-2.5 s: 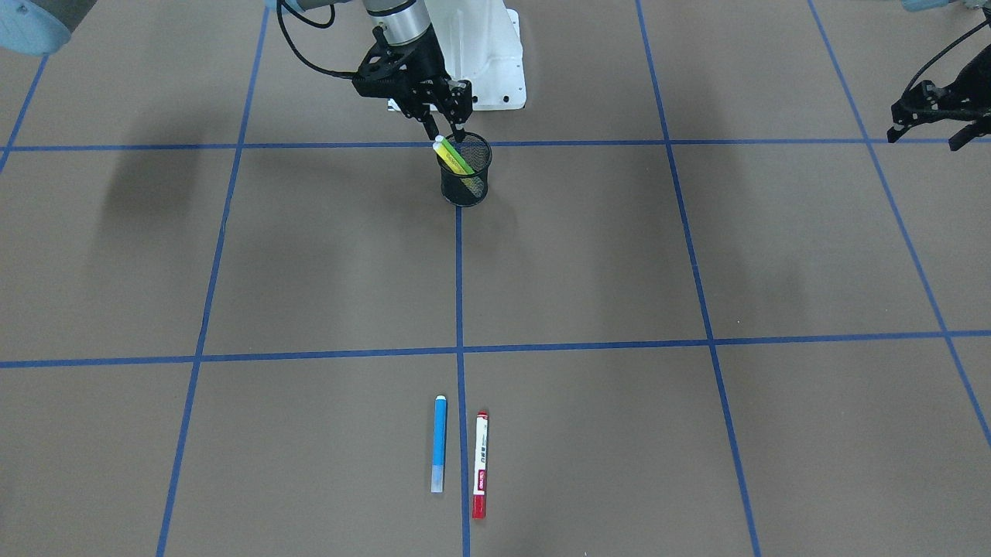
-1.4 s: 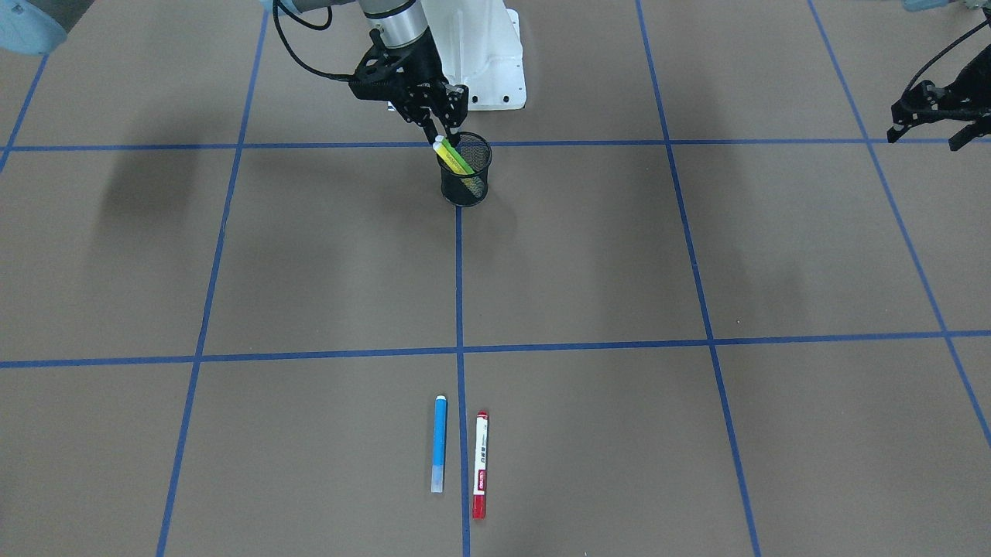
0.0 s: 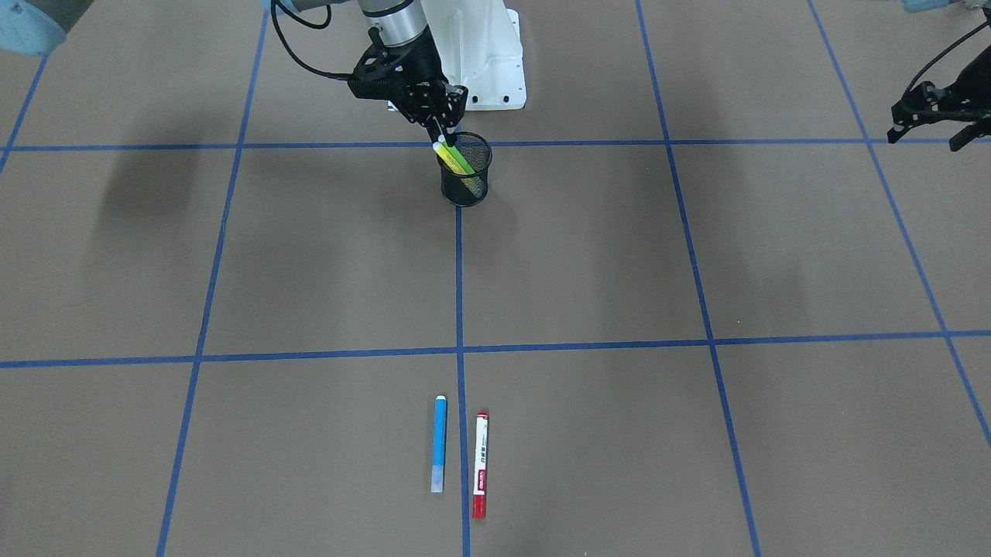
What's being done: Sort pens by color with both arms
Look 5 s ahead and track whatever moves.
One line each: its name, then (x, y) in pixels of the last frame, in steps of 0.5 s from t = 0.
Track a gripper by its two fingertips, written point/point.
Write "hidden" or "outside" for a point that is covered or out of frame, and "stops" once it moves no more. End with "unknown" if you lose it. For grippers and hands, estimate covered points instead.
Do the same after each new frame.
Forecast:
green highlighter pen: (461, 162) (464, 160) (469, 150) (473, 140) (477, 142) (477, 203) (477, 264) (485, 324) (503, 382) (521, 441) (548, 444)
robot's right gripper: (454, 145)/(440, 143) (454, 142)/(445, 141) (458, 134)/(449, 133) (457, 120)/(449, 120) (460, 107)/(451, 108) (453, 141)/(444, 141) (455, 217)/(446, 216) (480, 310)/(471, 306) (509, 371)/(501, 366) (520, 408)/(512, 402) (514, 425)/(507, 419)

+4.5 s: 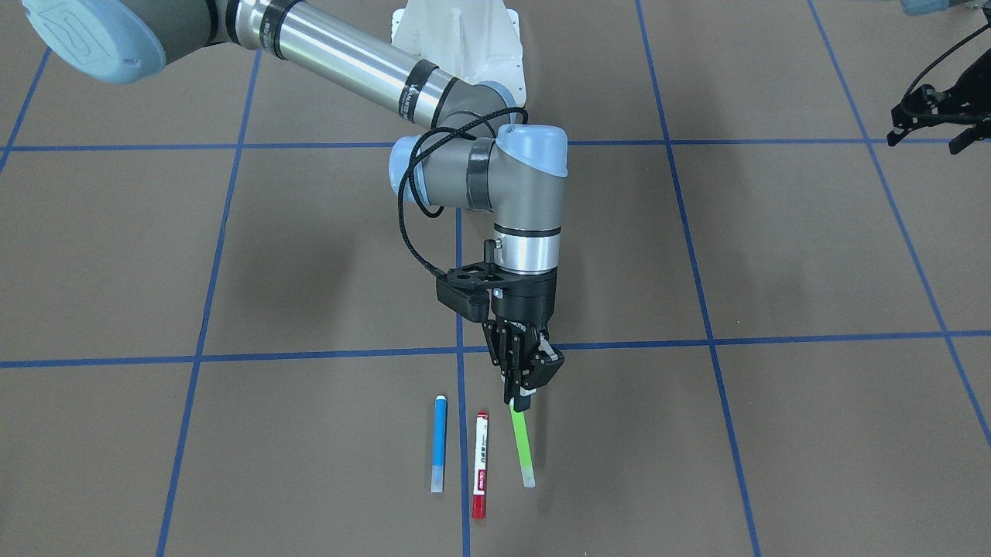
green highlighter pen: (522, 442) (549, 444) (575, 446) (602, 447) (619, 449) (635, 452) (647, 453) stops
robot's left gripper: (949, 150)/(891, 142) (948, 149)/(891, 141) (948, 149)/(891, 141) (948, 149)/(890, 141) (942, 167)/(882, 160) (918, 205)/(855, 198) (838, 219)/(776, 216) (701, 202)/(637, 208) (595, 173)/(537, 186) (529, 149)/(472, 164) (502, 154)/(445, 156)
robot's right gripper: (520, 409)/(512, 403) (514, 424)/(506, 418) (536, 402)/(524, 394) (565, 392)/(526, 371) (556, 390)/(499, 367) (481, 387)/(415, 368) (329, 370)/(259, 368) (191, 358)/(117, 370) (149, 341)/(76, 356) stops

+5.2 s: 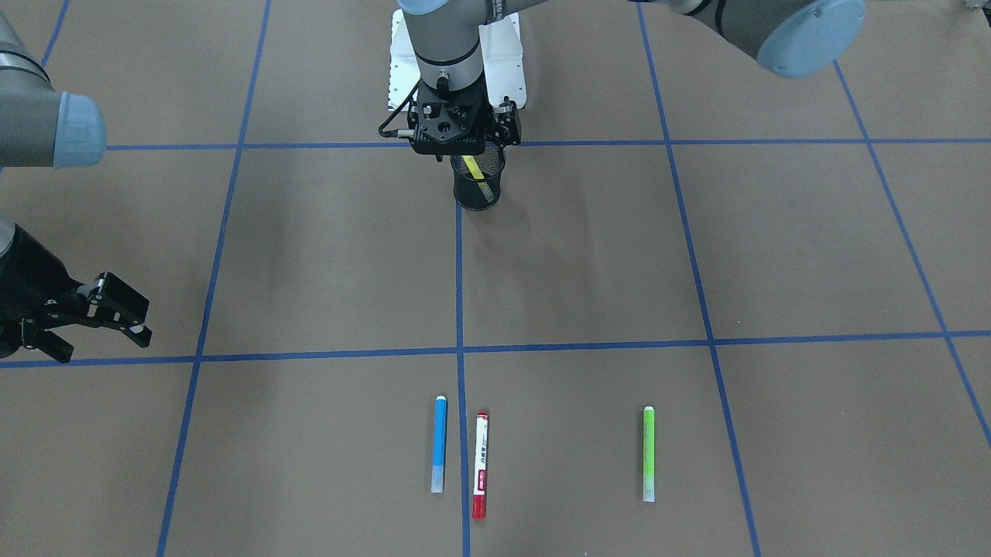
robot's left gripper: (499, 159)/(443, 158) (495, 155)/(440, 151) (485, 149)/(441, 145) (480, 143)/(439, 139) (478, 148)/(439, 144) (475, 148)/(442, 145) (472, 147)/(444, 144) (468, 146)/(448, 143) (469, 146)/(450, 144) (466, 144)/(452, 142) (467, 134)/(456, 133)

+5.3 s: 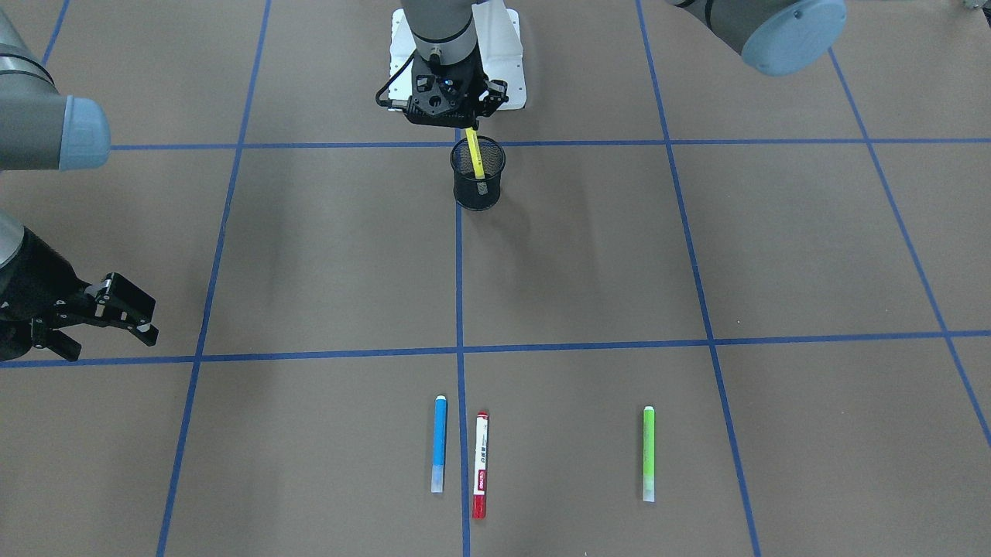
yellow highlighter pen: (475, 156) (494, 144) (512, 131) (552, 164) (610, 236) (666, 309) (695, 383) (723, 457) (728, 499) (687, 479) (672, 477)
robot's left gripper: (475, 126)/(464, 125) (505, 113)/(493, 112) (518, 92)/(506, 90) (548, 111)/(535, 109) (618, 190)/(604, 189) (674, 263)/(659, 261) (732, 353)/(716, 351) (764, 441)/(749, 439) (727, 457)/(714, 453) (695, 440)/(683, 436) (707, 440)/(666, 426)
robot's right gripper: (153, 340)/(81, 355) (153, 341)/(80, 355) (152, 342)/(79, 356) (152, 341)/(79, 355) (114, 340)/(40, 355) outside outside stops

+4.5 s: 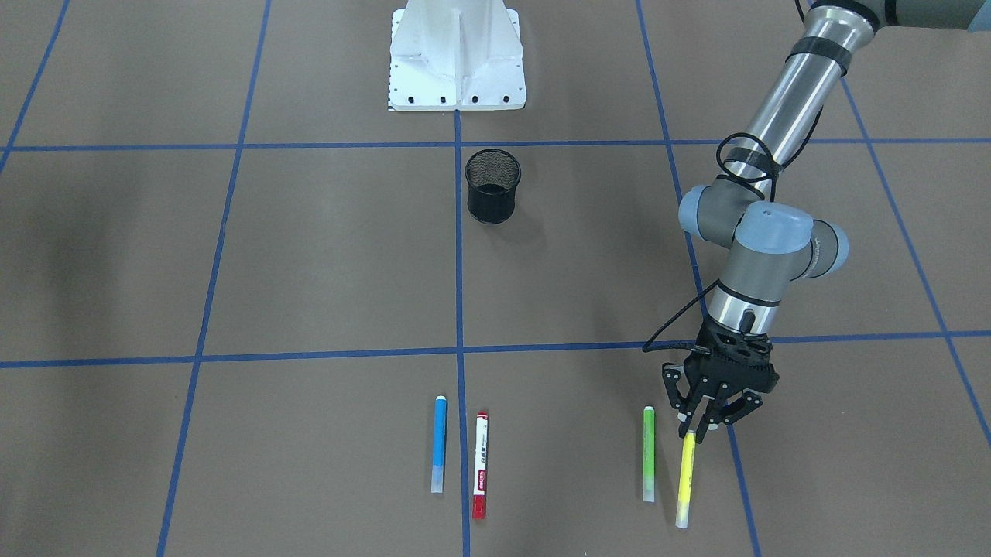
yellow highlighter pen: (686, 478) (671, 476) (658, 475) stops
robot's left gripper: (695, 440)/(682, 436) (707, 440)/(665, 426) (742, 435)/(679, 415) (806, 361)/(737, 350) (888, 253)/(813, 243) outside/(957, 186) outside outside outside outside outside

